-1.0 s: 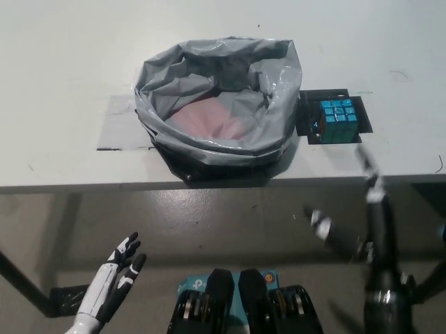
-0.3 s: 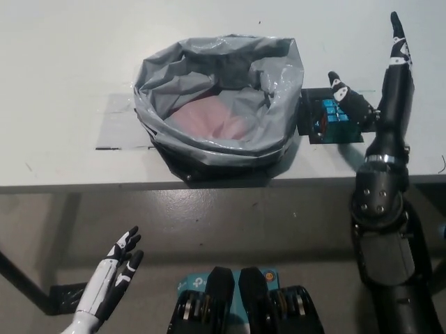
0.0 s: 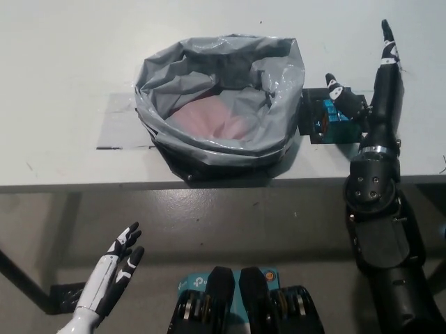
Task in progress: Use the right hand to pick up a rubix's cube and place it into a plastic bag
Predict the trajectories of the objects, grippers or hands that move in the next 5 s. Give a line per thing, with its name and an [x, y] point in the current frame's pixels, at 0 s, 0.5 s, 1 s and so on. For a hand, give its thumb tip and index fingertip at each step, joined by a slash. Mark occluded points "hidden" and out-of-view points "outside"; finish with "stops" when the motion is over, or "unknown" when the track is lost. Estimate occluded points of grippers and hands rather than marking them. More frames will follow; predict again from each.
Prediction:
Rubik's cube: [339, 121] [339, 121] [339, 121] [342, 119] [357, 115] [368, 110] [383, 86] [415, 9] hidden [217, 37] [206, 84]
left hand: [141, 248]/[137, 223] [143, 247]/[138, 222] [143, 247]/[138, 222] [143, 247]/[138, 222] [143, 247]/[138, 222] [143, 249]/[139, 224] [141, 248]/[137, 222] [143, 248]/[138, 223] [143, 247]/[139, 221] [145, 243]/[141, 217] [146, 238]/[143, 211]
right hand: [329, 75]/[384, 21] [328, 97]/[375, 45] [318, 111]/[361, 68] [322, 121]/[364, 81] [335, 117]/[374, 87] [346, 106]/[385, 90] [365, 84]/[406, 68] [406, 7]/[441, 0] outside [205, 52]/[235, 6] [193, 90]/[204, 26]

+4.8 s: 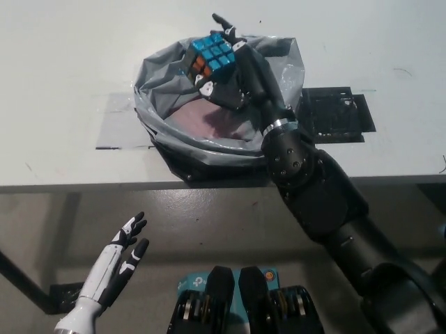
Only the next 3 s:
Rubik's cube: [209, 61] [201, 120] stops
left hand: [146, 240]/[143, 213] [147, 236]/[144, 208] [148, 235]/[145, 207] [150, 229]/[147, 201] [143, 219]/[140, 192] [137, 220]/[133, 194] [135, 224]/[131, 197]
right hand: [197, 77]/[214, 15] [187, 111]/[188, 43] [186, 61]/[216, 7] outside [385, 212]/[445, 157] [336, 232]/[389, 166] [299, 256]/[336, 190]

